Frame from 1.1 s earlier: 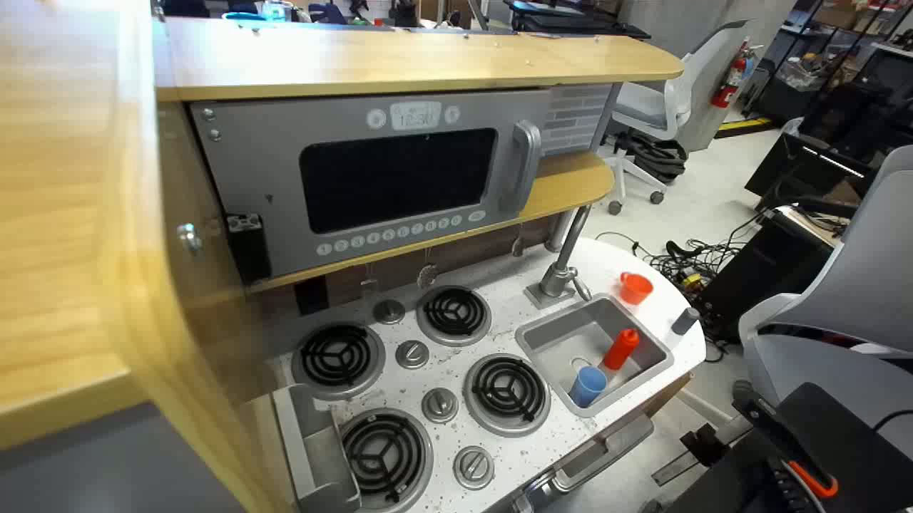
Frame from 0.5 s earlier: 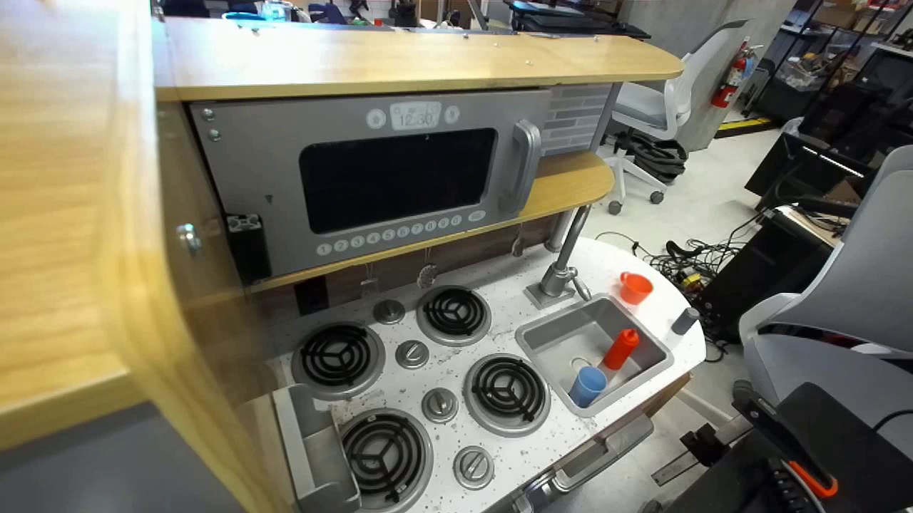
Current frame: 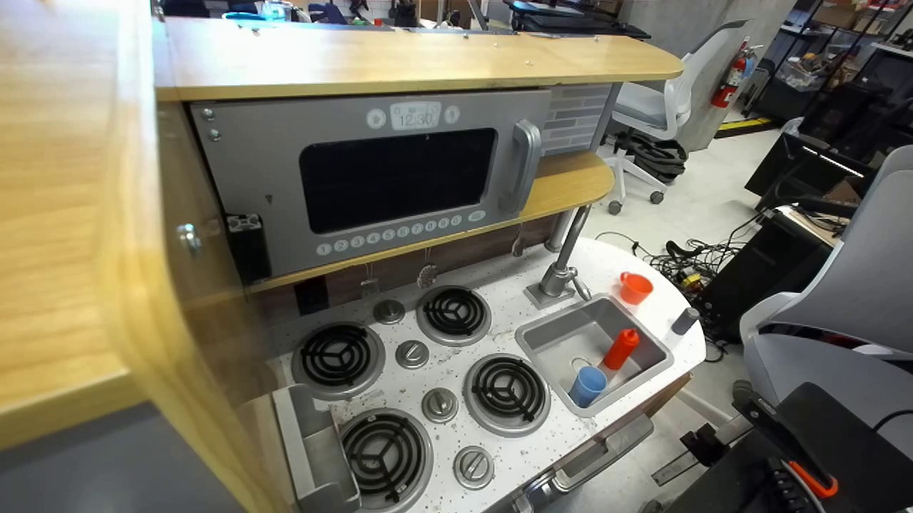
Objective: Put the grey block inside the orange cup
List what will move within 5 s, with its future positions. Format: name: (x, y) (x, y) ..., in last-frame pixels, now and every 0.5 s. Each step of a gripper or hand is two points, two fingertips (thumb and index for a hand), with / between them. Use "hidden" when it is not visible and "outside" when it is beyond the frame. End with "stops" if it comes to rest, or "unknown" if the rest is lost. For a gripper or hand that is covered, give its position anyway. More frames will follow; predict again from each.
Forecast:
gripper: outside outside outside (882, 102)/(826, 139) (869, 207)/(818, 239) (838, 266)/(793, 291) (816, 311)/(780, 331) (790, 318)/(753, 336) (747, 308)/(712, 324) (723, 300)/(689, 316) (702, 309)/(671, 327)

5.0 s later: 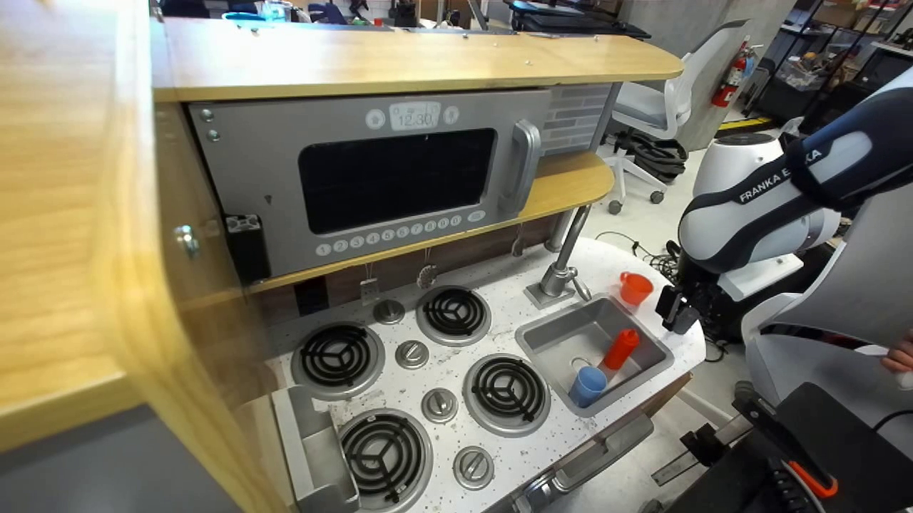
grey block: (685, 321) (685, 320) (693, 304) (675, 278) (659, 270) (653, 271) (653, 277) (647, 283) (639, 287) stops
human hand: (902, 343)/(880, 361) (909, 346)/(897, 353) outside outside (906, 298)/(890, 306) (901, 297)/(881, 309) (898, 295)/(867, 316) (896, 297)/(867, 317) (908, 303)/(900, 315) outside outside
gripper: (702, 309)/(671, 327) (693, 317)/(673, 329) (698, 304)/(687, 309) (671, 251)/(659, 255) (659, 258)/(646, 260) (658, 273)/(646, 275) (661, 276)/(649, 279) (654, 284)/(642, 286) (660, 282)/(632, 288) (662, 273)/(625, 280) (696, 264)/(657, 271)

